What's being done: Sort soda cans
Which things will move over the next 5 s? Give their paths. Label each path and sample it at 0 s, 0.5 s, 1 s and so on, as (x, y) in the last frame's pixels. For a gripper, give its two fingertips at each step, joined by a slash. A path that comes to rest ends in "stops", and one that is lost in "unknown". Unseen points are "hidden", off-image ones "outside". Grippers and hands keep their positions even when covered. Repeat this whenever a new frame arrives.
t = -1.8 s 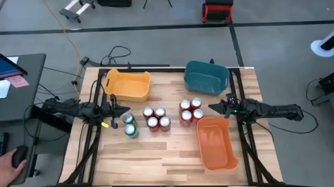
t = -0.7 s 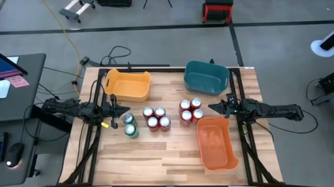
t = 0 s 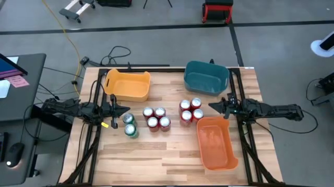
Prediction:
robot's left gripper: (130, 109)/(130, 109) (127, 104)/(127, 104) (132, 96)/(133, 101) (157, 94)/(159, 102) (171, 92)/(172, 100) (180, 94)/(180, 101) (181, 94)/(181, 101) (184, 97)/(184, 107) (186, 98)/(186, 107) (189, 100)/(189, 109) (188, 100)/(188, 109)
robot's right gripper: (209, 104)/(209, 103) (213, 91)/(213, 91) (215, 92)/(215, 91) (209, 90)/(210, 88) (207, 93)/(207, 91) (203, 100)/(203, 98) stops

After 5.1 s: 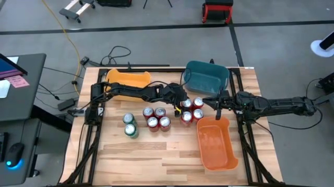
red soda can: (186, 107) (185, 106) (180, 106) (177, 107) (175, 107) (175, 106) (168, 93) (159, 84) (151, 82) (143, 79) (141, 81)
robot's left gripper: (187, 100)/(188, 109) (185, 100)/(186, 109) (182, 98)/(183, 106) (178, 99)/(179, 108) (176, 99)/(178, 110) (176, 99)/(177, 108) (172, 86)/(175, 95) (148, 66)/(154, 74) (138, 64)/(144, 71) (138, 72)/(145, 78) (139, 76)/(145, 82)

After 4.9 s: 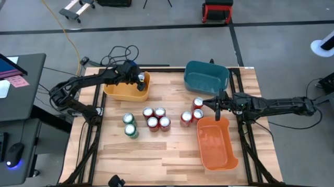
red soda can: (197, 105) (197, 105) (197, 105) (197, 105) (197, 105) (197, 105) (197, 105) (197, 105) (197, 105) (192, 108) (187, 109)
robot's left gripper: (139, 76)/(145, 82) (139, 77)/(145, 83) (139, 78)/(146, 84) (137, 73)/(143, 80) (130, 79)/(137, 86) (152, 92)/(156, 101) (169, 95)/(171, 106) (180, 93)/(182, 103) (180, 90)/(182, 100) (178, 90)/(180, 101) (175, 93)/(177, 102)
robot's right gripper: (203, 103)/(203, 101) (203, 103)/(203, 101) (203, 101)/(203, 99) (201, 101)/(202, 100) (196, 104)/(196, 102) (193, 102)/(194, 100) (197, 99)/(198, 96) (204, 97)/(208, 91) (207, 101)/(210, 98) (198, 103)/(200, 99) (192, 103)/(193, 99)

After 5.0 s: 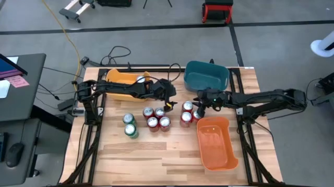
red soda can: (187, 109) (186, 109) (184, 109) (182, 109) (180, 109) (182, 108) (184, 106) (180, 102) (174, 96) (165, 89) (152, 83)
robot's left gripper: (175, 93)/(177, 102) (175, 94)/(176, 105) (177, 98)/(177, 108) (179, 100)/(179, 110) (180, 98)/(180, 109) (182, 100)/(182, 111) (184, 99)/(184, 108) (182, 96)/(183, 105) (173, 88)/(175, 97) (164, 79)/(167, 88) (151, 73)/(155, 82)
robot's right gripper: (192, 103)/(193, 99) (193, 103)/(195, 99) (191, 109)/(192, 104) (187, 107)/(188, 103) (185, 101)/(186, 97) (187, 99)/(188, 95) stops

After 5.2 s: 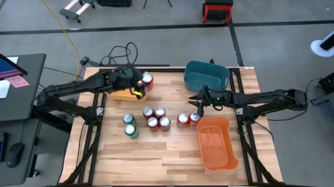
red soda can: (148, 82) (138, 86) (139, 89) (141, 92) stops
robot's left gripper: (145, 73)/(149, 82) (135, 78)/(140, 85) (136, 83)/(141, 89) (138, 85)/(143, 92) (139, 85)/(144, 92) (135, 87)/(139, 95) (154, 102)/(155, 112) (172, 103)/(173, 114) (183, 110)/(182, 120) stops

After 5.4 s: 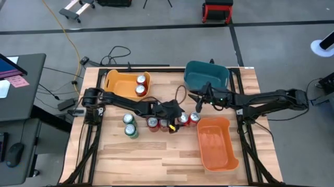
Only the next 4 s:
red soda can: (183, 121) (183, 121) (182, 121) (171, 105) (159, 90) (143, 79) (130, 74) (128, 78) (130, 82)
robot's left gripper: (185, 112)/(186, 126) (185, 114)/(185, 125) (184, 113)/(185, 123) (175, 99)/(177, 110) (160, 82)/(166, 91) (139, 69)/(147, 77) (126, 65)/(134, 70) (127, 73)/(134, 78) (127, 76)/(136, 82)

